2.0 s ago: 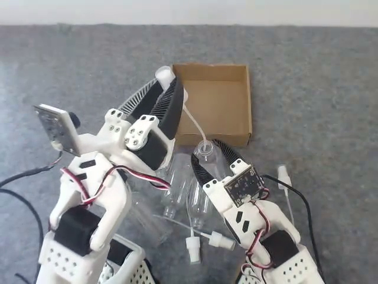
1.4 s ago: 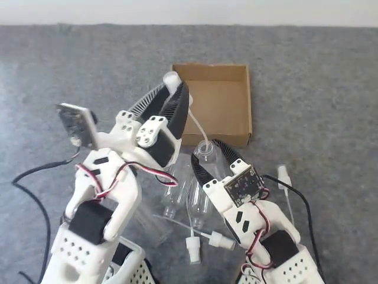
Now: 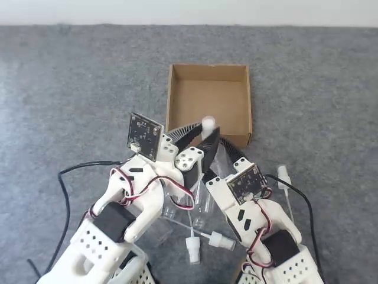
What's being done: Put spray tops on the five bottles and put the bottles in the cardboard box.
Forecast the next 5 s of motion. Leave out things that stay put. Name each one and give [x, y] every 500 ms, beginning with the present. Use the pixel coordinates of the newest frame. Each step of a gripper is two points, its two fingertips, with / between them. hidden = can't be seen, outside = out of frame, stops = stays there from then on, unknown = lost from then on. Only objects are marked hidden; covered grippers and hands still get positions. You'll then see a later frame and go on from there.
white spray top with tube: [209, 140] [215, 144] [224, 140] [239, 133] [252, 126] [250, 127] [248, 128] [247, 128] [248, 122] [249, 117] [234, 81]
clear plastic bottle: [216, 162] [217, 162] [224, 158] [237, 150] [248, 141] [239, 133] [231, 126] [226, 119] [232, 119] [237, 118] [228, 90]
left gripper: [202, 123]/[219, 127] [202, 129]/[235, 145] [199, 130]/[235, 149] [195, 127]/[231, 145] [191, 122]/[228, 140] [192, 122]/[228, 141] [194, 122]/[228, 142] [186, 121]/[218, 139] [139, 116]/[167, 122] [92, 111]/[117, 105] [92, 111]/[117, 105]
right gripper: [198, 152]/[219, 138] [201, 149]/[223, 136] [210, 144]/[234, 133] [224, 134]/[250, 126] [236, 124]/[264, 119] [232, 124]/[260, 117] [228, 124]/[255, 115] [225, 123]/[251, 113] [227, 117]/[253, 108] [229, 111]/[255, 104] [214, 81]/[239, 75]

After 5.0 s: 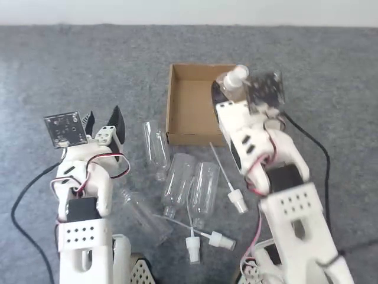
white spray top with tube: [234, 81] [206, 70] [193, 62] [192, 61] [190, 60] [191, 58] [195, 53] [199, 49] [200, 46] [194, 45] [182, 46]
clear plastic bottle: [228, 90] [207, 83] hidden hidden hidden hidden hidden hidden hidden hidden [184, 67]
left gripper: [92, 111]/[117, 105] [84, 112]/[110, 105] stops
right gripper: [214, 81]/[239, 75] [191, 73]/[217, 66] [179, 62]/[204, 58] [177, 62]/[202, 58] [174, 63]/[201, 58] [174, 64]/[200, 59] [176, 68]/[201, 62] [178, 71]/[202, 65] [179, 73]/[203, 66] [178, 74]/[202, 67] [177, 76]/[199, 68]

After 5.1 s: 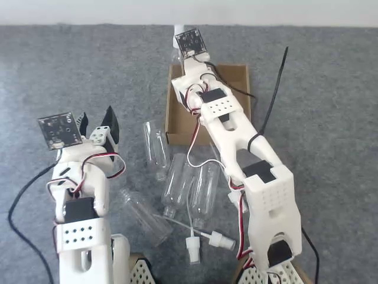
white spray top with tube: [180, 46] [181, 46] [182, 50] [183, 54] [183, 56] [182, 59] stops
clear plastic bottle: [184, 67] [184, 68] [184, 71] [184, 77] [183, 79] stops
left gripper: [84, 112]/[110, 105] [84, 112]/[110, 105] [84, 112]/[110, 105] [84, 112]/[110, 105] [84, 112]/[110, 105] [80, 113]/[106, 106] [73, 113]/[98, 105] [66, 114]/[91, 104] [47, 119]/[69, 104] [29, 124]/[49, 106] [23, 127]/[43, 108]
right gripper: [177, 77]/[199, 69] [177, 81]/[198, 73] [178, 85]/[198, 77] [178, 87]/[203, 78] [179, 88]/[208, 79] [182, 92]/[211, 82] [183, 103]/[213, 91] [184, 116]/[215, 102] [178, 145]/[207, 126] [161, 183]/[185, 160] [144, 207]/[165, 184]

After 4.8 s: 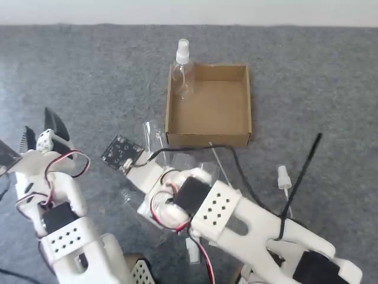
clear plastic bottle: [146, 218] hidden hidden hidden hidden [153, 171] [173, 157] [199, 142] [232, 141] [262, 145] [271, 162]
left gripper: [25, 125]/[46, 107] [19, 129]/[38, 110] [13, 133]/[31, 112] [7, 137]/[23, 115] [13, 134]/[29, 112] [19, 130]/[35, 109] [32, 125]/[51, 107] [44, 121]/[64, 105] stops
right gripper: [145, 204]/[166, 180] [143, 212]/[164, 190] [142, 220]/[162, 201] [140, 228]/[160, 211] [146, 211]/[166, 195] [152, 194]/[171, 178] [172, 179]/[193, 163] [197, 167]/[220, 151] [228, 166]/[251, 154] [256, 169]/[281, 161] [265, 184]/[288, 176]

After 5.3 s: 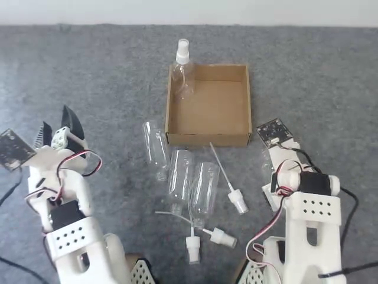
clear plastic bottle: [273, 175] [266, 180] [263, 182] [265, 180] [269, 177] [270, 176] [269, 174] [268, 173] stops
white spray top with tube: hidden hidden hidden hidden [295, 193] [295, 190] [295, 188] [294, 187] [294, 187] [294, 185] [294, 183]
right gripper: [268, 194]/[290, 186] [262, 199]/[284, 189] [259, 199]/[280, 189] [260, 198]/[281, 187] [261, 192]/[283, 181] [259, 182]/[281, 171] [257, 176]/[279, 166] [254, 175]/[277, 165] [253, 173]/[276, 164] [252, 174]/[278, 163] [253, 170]/[280, 160]

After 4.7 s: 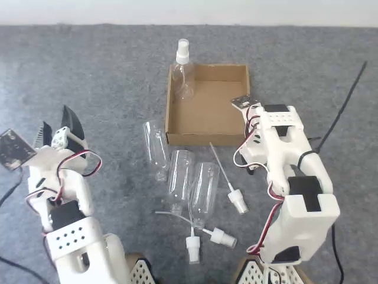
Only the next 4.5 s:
clear plastic bottle: [267, 172] [266, 169] [266, 169] [266, 169] [265, 171] [262, 182] [262, 188] [260, 187] [257, 179] [264, 175]
right gripper: [252, 175]/[279, 164] [254, 167]/[281, 157] [255, 167]/[282, 157] [254, 169]/[280, 159] [252, 177]/[276, 167] [249, 188]/[273, 177] [248, 197]/[272, 186] [247, 188]/[273, 181] [243, 172]/[270, 168] [252, 153]/[278, 152]

